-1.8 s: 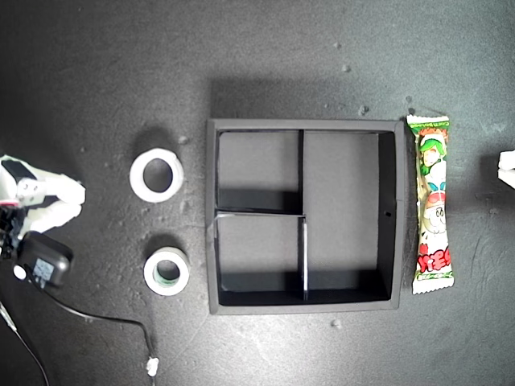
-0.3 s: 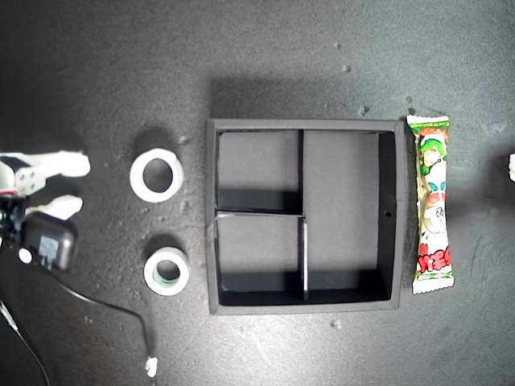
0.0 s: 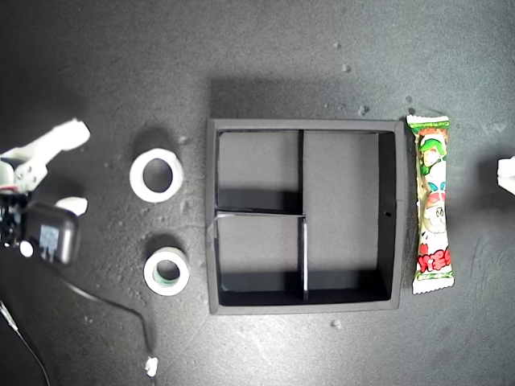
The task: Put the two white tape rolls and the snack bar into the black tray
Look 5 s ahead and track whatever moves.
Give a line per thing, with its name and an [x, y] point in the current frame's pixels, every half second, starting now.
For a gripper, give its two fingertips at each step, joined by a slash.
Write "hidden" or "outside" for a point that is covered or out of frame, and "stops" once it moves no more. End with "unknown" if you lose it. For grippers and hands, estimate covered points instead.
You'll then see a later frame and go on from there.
thin white tape roll: [157, 175] [157, 175] [157, 175] [157, 175] [159, 172] [177, 170] [218, 167] [258, 165] stops
robot's left gripper: [84, 196]/[87, 153] [116, 206]/[119, 195] [123, 209]/[133, 184] [137, 211]/[151, 193] [145, 193]/[147, 190] [184, 195]/[186, 193] [238, 192]/[240, 191] [235, 191]/[265, 163] [175, 202]/[191, 180] [146, 286]/[164, 260] [147, 302]/[163, 280]
robot's right gripper: [500, 179]/[500, 178] [488, 178]/[488, 178] [479, 178]/[479, 178] [477, 183]/[477, 183] [479, 174]/[479, 170] [495, 144]/[495, 143] [507, 173]/[507, 172] [512, 170]/[512, 170] [500, 201]/[498, 196] [464, 213]/[448, 200] [437, 212]/[424, 202]

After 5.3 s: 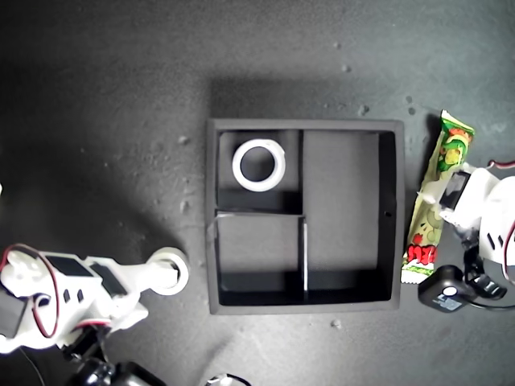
wide white tape roll: [167, 271] [157, 268] [154, 264] [189, 260] [252, 286] [274, 282] [266, 273] [254, 270] stops
colourful wrapped snack bar: [436, 199] [437, 199] [429, 199] [389, 197] [376, 202] [376, 203] [371, 199] [353, 189] [353, 202] stops
robot's left gripper: [152, 307]/[168, 285] [149, 302]/[164, 282] [149, 271]/[151, 267] [191, 281]/[194, 279] [241, 307]/[243, 305] [256, 313]/[271, 300] [249, 305]/[272, 285] [195, 288]/[213, 266] [87, 226]/[88, 226] [80, 211]/[80, 211] [79, 207]/[79, 207]
robot's right gripper: [432, 203]/[430, 201] [446, 197]/[445, 195] [421, 197]/[420, 195] [372, 196]/[371, 195] [365, 206]/[363, 205] [365, 205]/[364, 204] [366, 205]/[364, 205] [368, 196]/[339, 181] [410, 205]/[409, 205] [476, 160]/[476, 160] [513, 173]/[513, 173]

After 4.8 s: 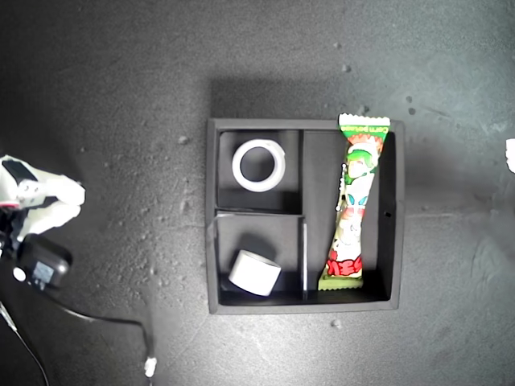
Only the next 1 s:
robot's right gripper: [508, 162]/[508, 161] [512, 179]/[512, 179] [497, 177]/[497, 177]

